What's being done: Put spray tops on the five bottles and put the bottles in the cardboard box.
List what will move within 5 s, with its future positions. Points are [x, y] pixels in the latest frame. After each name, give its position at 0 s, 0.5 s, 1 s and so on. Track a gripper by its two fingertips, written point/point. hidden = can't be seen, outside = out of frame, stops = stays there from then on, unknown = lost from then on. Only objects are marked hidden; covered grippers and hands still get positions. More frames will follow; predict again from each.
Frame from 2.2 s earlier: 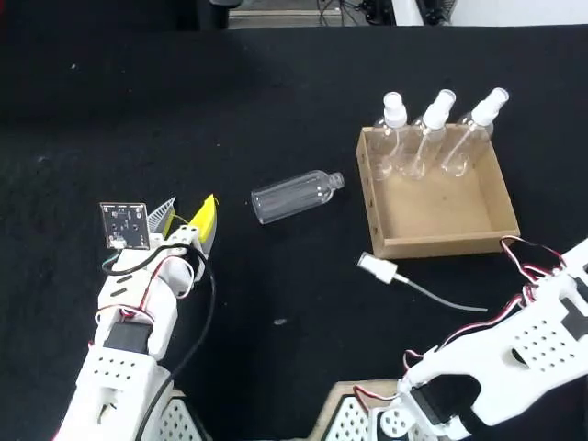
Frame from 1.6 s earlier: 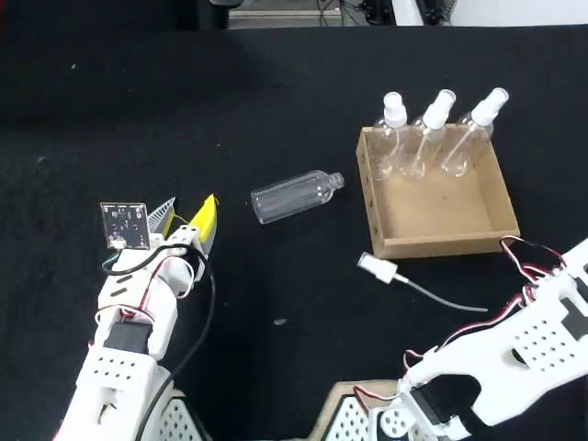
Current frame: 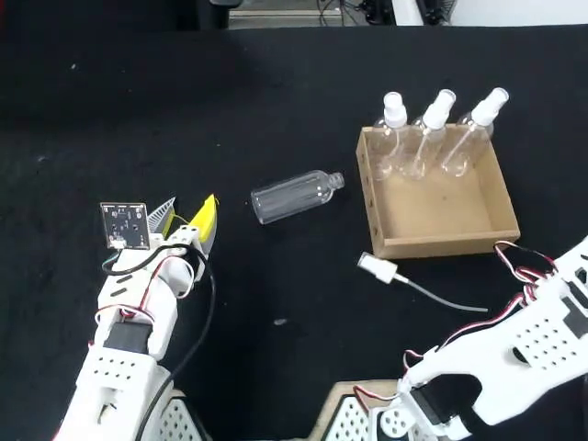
clear bottle with white spray top: hidden hidden hidden hidden hidden hidden hidden [441, 166] [410, 177] [409, 186] [405, 185]
right gripper: outside outside outside outside outside outside outside [423, 149]/[461, 161] [390, 159]/[430, 169] [388, 167]/[428, 178] [384, 170]/[425, 179]

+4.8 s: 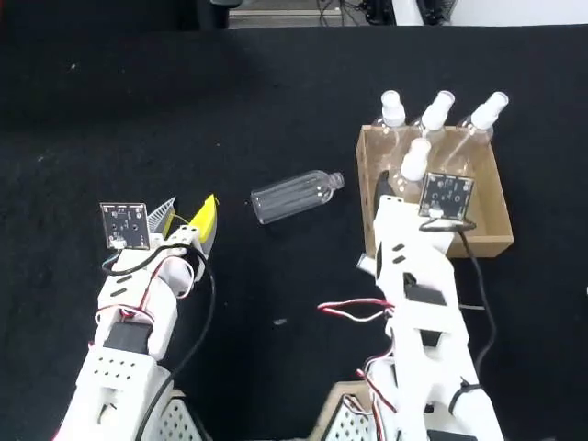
clear bottle with white spray top: [405, 186] [405, 185] [403, 179] [400, 178] [398, 177] [396, 178] [394, 179] [394, 187] [394, 194] [396, 198] [399, 200]
right gripper: [384, 170]/[425, 179] [383, 169]/[425, 178] [382, 165]/[423, 173] [381, 167]/[420, 173] [379, 167]/[418, 173] [376, 168]/[416, 173] [375, 168]/[415, 175] [376, 175]/[418, 183] [373, 179]/[422, 188] [372, 180]/[430, 190] [372, 182]/[444, 193]

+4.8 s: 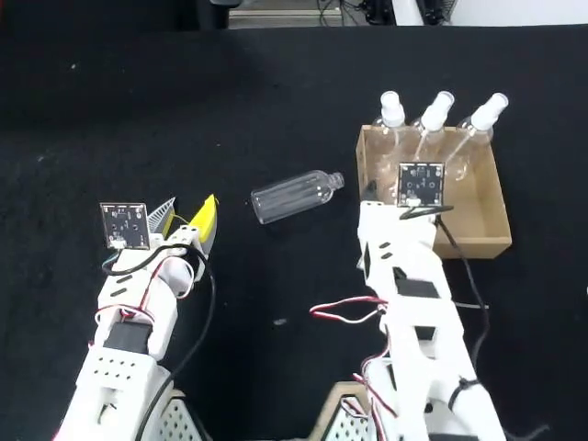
clear bottle without top: [295, 196] [295, 196] [295, 196] [295, 196] [295, 196] [295, 196] [295, 196] [299, 192] [300, 193] [284, 220] [268, 280]
left gripper: [175, 198]/[213, 195] [175, 198]/[213, 195] [175, 198]/[213, 195] [173, 202]/[214, 201] [202, 194]/[241, 203] [236, 189]/[273, 207] [270, 184]/[306, 211] [274, 187]/[310, 222] [274, 189]/[307, 227] [262, 222]/[283, 246] [241, 274]/[264, 300]
right gripper: [372, 181]/[435, 191] [373, 185]/[458, 196] [382, 198]/[471, 216] [371, 231]/[457, 239] [350, 248]/[427, 248] [347, 253]/[418, 251] [344, 257]/[409, 254] stops

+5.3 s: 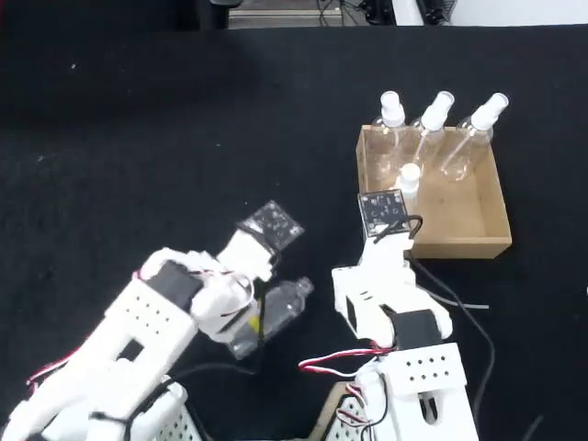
clear bottle without top: [269, 319] [268, 322] [282, 313] [296, 303] [301, 299] [301, 299] [301, 299] [301, 299] [315, 301] [365, 304] [452, 302]
left gripper: [234, 302]/[258, 328] [196, 308]/[220, 331] [220, 309]/[245, 333] [245, 311]/[269, 336] [231, 272]/[260, 294] [168, 234]/[207, 243] [168, 237]/[207, 245] stops
right gripper: [347, 250]/[411, 255] [347, 250]/[411, 255] [336, 254]/[402, 253] [325, 258]/[393, 251] [315, 252]/[390, 247] [283, 257]/[365, 249] [280, 257]/[358, 248] [280, 283]/[338, 279] [294, 302]/[333, 286] [353, 315]/[377, 286] [439, 316]/[463, 285]

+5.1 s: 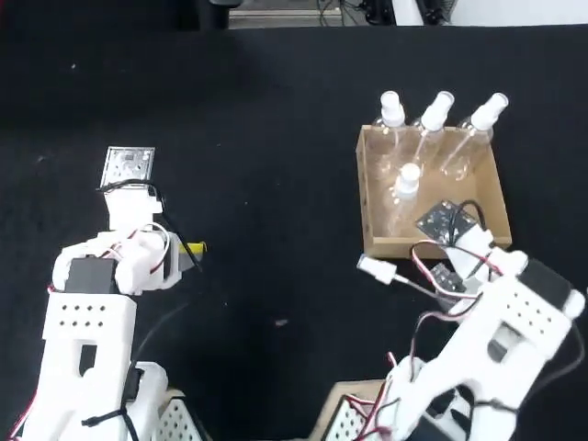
clear bottle without top: [470, 301] [449, 325] [413, 318] [476, 317] [569, 339] [575, 344] stops
white spray top with tube: [406, 281] [406, 281] [406, 281] [406, 281] [406, 281] [406, 281] [406, 281] [406, 283] [406, 285] [401, 291] [395, 299]
left gripper: [167, 239]/[206, 247] [167, 239]/[206, 247] [167, 239]/[206, 247] [243, 252]/[282, 276] [319, 240]/[370, 274] [353, 254]/[410, 268] [359, 258]/[417, 258] [359, 262]/[412, 257] [362, 266]/[402, 266] [363, 272]/[389, 269] [360, 277]/[384, 271]
right gripper: [457, 315]/[481, 285] [436, 339]/[459, 309] [401, 333]/[424, 300] [463, 331]/[487, 301] [555, 353]/[582, 324] [560, 357]/[586, 329] stops

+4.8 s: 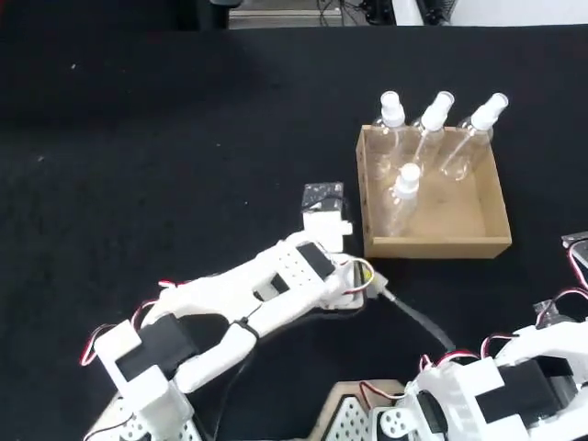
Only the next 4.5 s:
white spray top with tube: [394, 300] [397, 296] [393, 299] [381, 314] [362, 328] [350, 335] [351, 335] [346, 323] [331, 302] [320, 298]
left gripper: [359, 280]/[377, 275] [361, 271]/[394, 264] [362, 273]/[397, 267] [359, 282]/[388, 281] [333, 284]/[358, 286] [310, 280]/[336, 285] [321, 303]/[348, 311] [323, 313]/[344, 318] [304, 286]/[321, 286] [296, 279]/[311, 277]

